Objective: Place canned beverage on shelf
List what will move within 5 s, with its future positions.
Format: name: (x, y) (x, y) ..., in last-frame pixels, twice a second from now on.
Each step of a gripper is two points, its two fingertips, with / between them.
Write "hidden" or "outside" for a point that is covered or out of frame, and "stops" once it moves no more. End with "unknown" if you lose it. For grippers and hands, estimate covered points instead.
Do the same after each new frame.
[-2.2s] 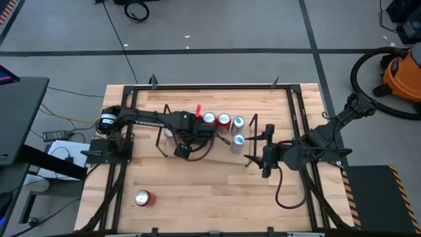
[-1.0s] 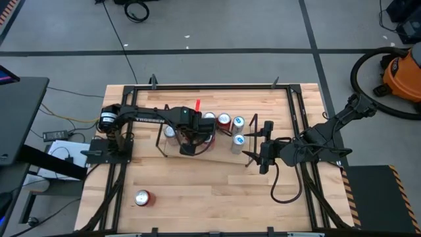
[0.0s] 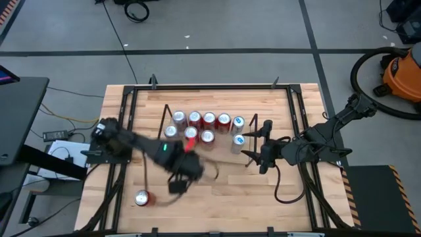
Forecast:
robot's left gripper: (182, 157)/(184, 178) (154, 185)/(162, 205) (135, 192)/(148, 208) (126, 199)/(141, 213) (128, 198)/(142, 211) (136, 193)/(149, 205) (143, 194)/(152, 205) (169, 180)/(175, 192) (202, 162)/(207, 175) (206, 164)/(211, 177) (210, 168)/(214, 182)
robot's right gripper: (241, 151)/(242, 135) (235, 150)/(235, 134) (232, 149)/(231, 132) (231, 149)/(230, 132) (231, 149)/(230, 132) (231, 149)/(230, 132) (231, 149)/(230, 132) (237, 141)/(239, 125) (242, 142)/(244, 126) (244, 149)/(246, 133) (246, 153)/(247, 137)

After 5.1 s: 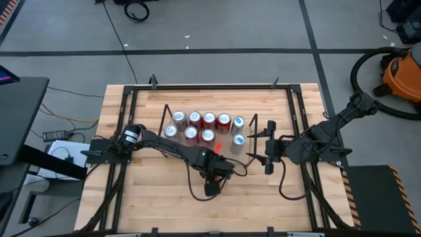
robot's left gripper: (210, 170)/(213, 184) (210, 173)/(212, 189) (211, 168)/(214, 184) (207, 167)/(209, 184) (207, 168)/(206, 184) (201, 159)/(201, 173) (197, 146)/(198, 159) (175, 129)/(178, 141) (169, 123)/(172, 135) stops
robot's right gripper: (246, 153)/(247, 137) (246, 154)/(247, 137) (246, 154)/(247, 137) (246, 154)/(247, 137) (230, 165)/(230, 148) (218, 179)/(219, 162) (213, 180)/(214, 164) (204, 179)/(205, 162) (206, 184)/(208, 165) (206, 183)/(211, 164) (207, 185)/(213, 167)

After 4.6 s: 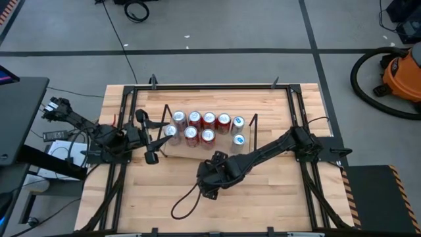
robot's right gripper: (206, 184)/(211, 165) (207, 184)/(213, 168) (210, 184)/(214, 170) (222, 190)/(215, 176) (220, 180)/(212, 166) (221, 175)/(213, 160) (219, 172)/(212, 157) (222, 163)/(217, 149) (222, 159)/(218, 144) (222, 156)/(219, 141) (222, 153)/(219, 138)

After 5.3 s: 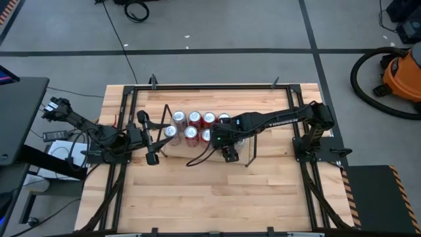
robot's right gripper: (222, 153)/(219, 137) (223, 152)/(220, 137) (223, 151)/(219, 134) (221, 150)/(217, 131) (221, 152)/(218, 133) (223, 151)/(219, 134) (224, 152)/(220, 135) (224, 150)/(220, 133) (224, 148)/(221, 131) stops

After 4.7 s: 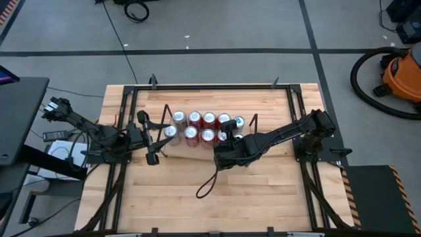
robot's right gripper: (223, 143)/(221, 126) (224, 149)/(221, 131) (233, 155)/(230, 139) (234, 159)/(230, 144) (234, 167)/(231, 154) (235, 167)/(234, 154) (238, 165)/(238, 152) (237, 164)/(238, 151) stops

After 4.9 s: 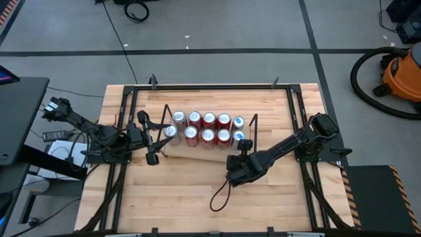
robot's left gripper: (171, 125)/(174, 137) (169, 125)/(172, 137) (168, 132)/(169, 144) (161, 128)/(162, 138) (157, 130)/(157, 139) (157, 133)/(158, 142) (162, 140)/(161, 149) (161, 147)/(159, 156) stops
robot's right gripper: (237, 164)/(239, 148) (236, 165)/(238, 148) (239, 157)/(243, 140) (254, 144)/(257, 129) (263, 142)/(264, 128) (265, 142)/(265, 128) (265, 140)/(266, 126) (265, 134)/(268, 121) stops

